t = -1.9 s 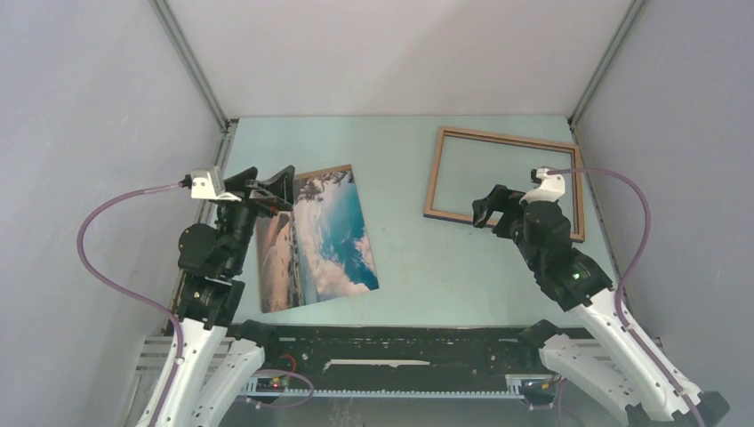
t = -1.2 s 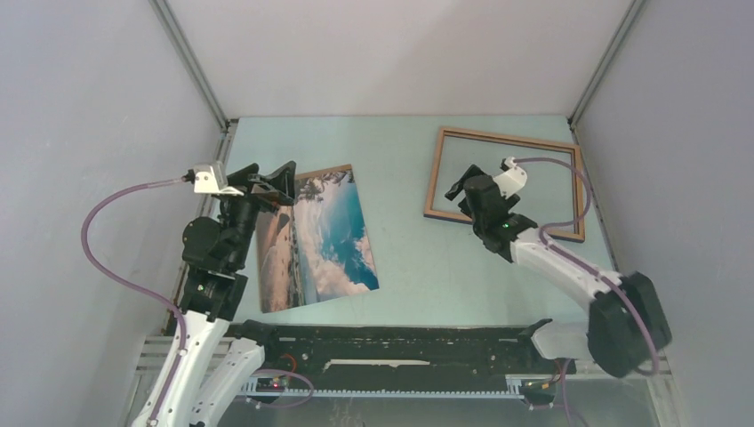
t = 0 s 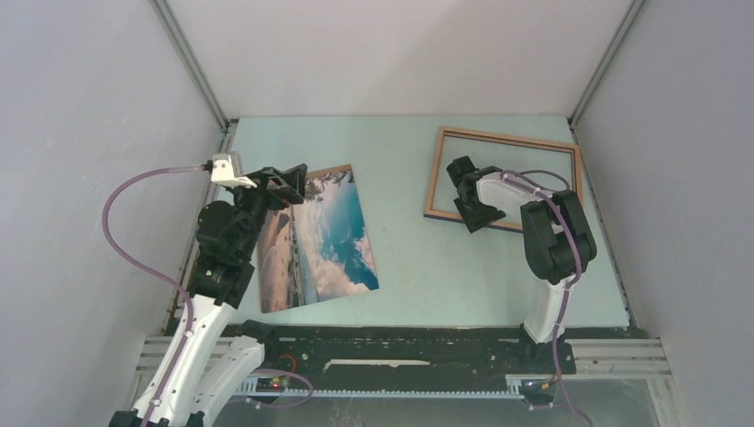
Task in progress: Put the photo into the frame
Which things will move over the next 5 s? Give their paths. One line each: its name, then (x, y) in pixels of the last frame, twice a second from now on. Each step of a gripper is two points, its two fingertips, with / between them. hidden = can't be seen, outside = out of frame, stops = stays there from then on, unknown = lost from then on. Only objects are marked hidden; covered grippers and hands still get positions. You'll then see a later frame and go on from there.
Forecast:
wooden picture frame: (507, 182) (494, 192) (489, 201) (488, 203) (478, 196) (455, 191) (463, 196) (475, 203) stops
robot's left gripper: (271, 167)/(303, 164) (270, 169)/(302, 165) (272, 169)/(304, 166) (273, 171)/(305, 167) (273, 171)/(305, 168) (276, 173)/(308, 169) (278, 175)/(310, 170) (277, 174)/(309, 170) (291, 175)/(322, 169) (238, 224)/(259, 200) (225, 237)/(245, 214)
robot's right gripper: (465, 214)/(474, 230) (464, 238)/(469, 245) (461, 253)/(466, 259) (455, 248)/(468, 265) (455, 255)/(457, 259) (429, 247)/(431, 250) (451, 254)/(452, 257) (454, 259)/(458, 268) (413, 240)/(438, 246) (344, 204)/(363, 204) (343, 223)/(358, 224)

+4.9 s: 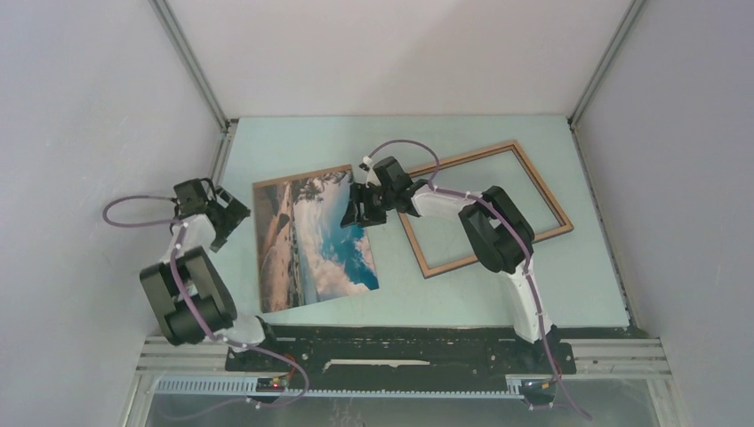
clear transparent pane: (311, 237) (311, 237) (311, 237) (311, 237) (311, 237) (311, 237) (311, 237) (316, 235) (328, 232) (341, 228) (343, 228)
robot's left gripper: (227, 240)/(247, 215) (229, 237)/(247, 215) (238, 230)/(253, 207) (242, 224)/(256, 202) (244, 212)/(255, 191) (245, 199)/(254, 180) (252, 203)/(262, 187) (257, 221)/(269, 201) (269, 234)/(288, 216) (285, 237)/(303, 220) (282, 235)/(301, 218)
robot's right gripper: (343, 223)/(358, 224) (340, 219)/(354, 220) (338, 218)/(352, 220) (338, 218)/(351, 220) (341, 215)/(354, 217) (341, 214)/(354, 217) (343, 213)/(356, 216) (357, 214)/(375, 216) (371, 215)/(390, 217) (377, 210)/(396, 213) (375, 207)/(389, 212)

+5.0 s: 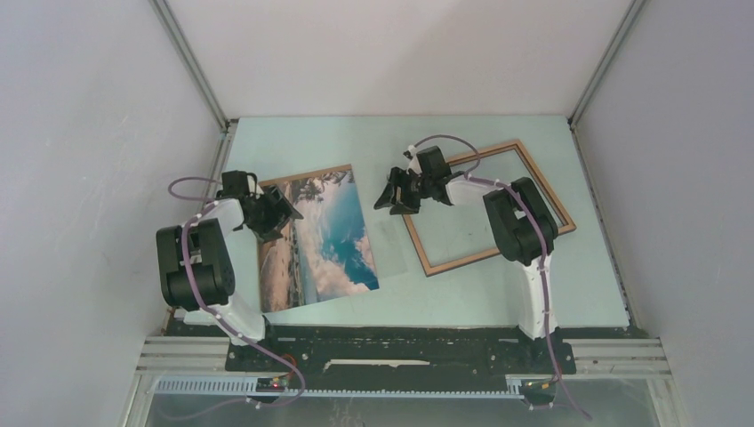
clear transparent pane: (343, 228) (358, 225) (372, 222) (382, 221) (382, 221) (394, 218) (429, 209) (460, 202) (467, 202) stops
robot's left gripper: (282, 235)/(301, 218) (288, 231)/(307, 214) (309, 229)/(327, 213) (312, 229)/(330, 213) (313, 229)/(331, 213) (310, 219)/(330, 203) (338, 185)/(358, 173) (361, 143)/(380, 131) (377, 158)/(396, 148) stops
robot's right gripper: (375, 207)/(389, 212) (378, 204)/(388, 211) (405, 205)/(417, 214) (415, 204)/(425, 213) (406, 199)/(408, 202) (420, 195)/(420, 195) (477, 196)/(477, 196) (498, 196)/(498, 196) (509, 198)/(509, 198) (513, 205)/(513, 205) (513, 209)/(513, 209)

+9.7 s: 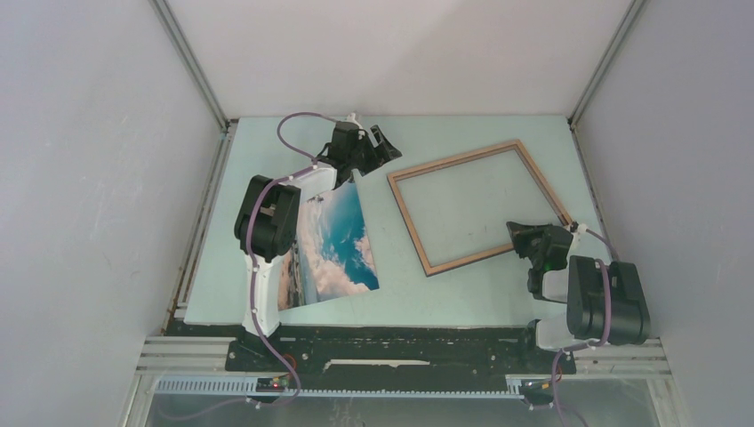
robot's right gripper: (510, 223)/(510, 223) (508, 224)/(508, 224) (507, 225)/(507, 225) (505, 225)/(505, 225) (504, 223)/(504, 223) (506, 222)/(506, 222) (507, 219)/(507, 219) (507, 212)/(510, 222) (508, 200)/(518, 226) (513, 209)/(530, 235) (483, 226)/(506, 245)

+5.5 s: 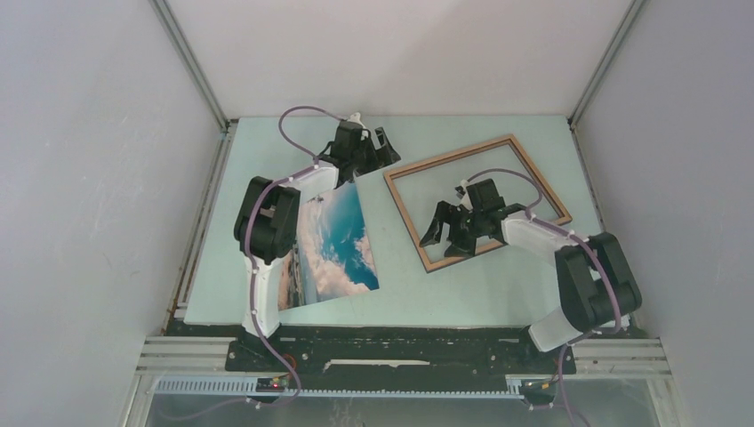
robot's left gripper: (376, 166)/(399, 157) (376, 165)/(398, 156) (374, 164)/(397, 155) (346, 159)/(371, 149) (312, 225)/(336, 210) (313, 246)/(331, 223) (316, 246)/(331, 221) (315, 246)/(330, 221) (315, 246)/(330, 221) (301, 247)/(321, 225) (248, 262)/(265, 235)
robot's right gripper: (422, 243)/(444, 253) (419, 236)/(441, 246) (441, 219)/(463, 232) (441, 202)/(464, 213) (379, 206)/(400, 210) (366, 226)/(382, 232) (354, 232)/(367, 239) (354, 233)/(366, 241) (354, 229)/(367, 236) (356, 231)/(370, 239) (359, 235)/(373, 242)

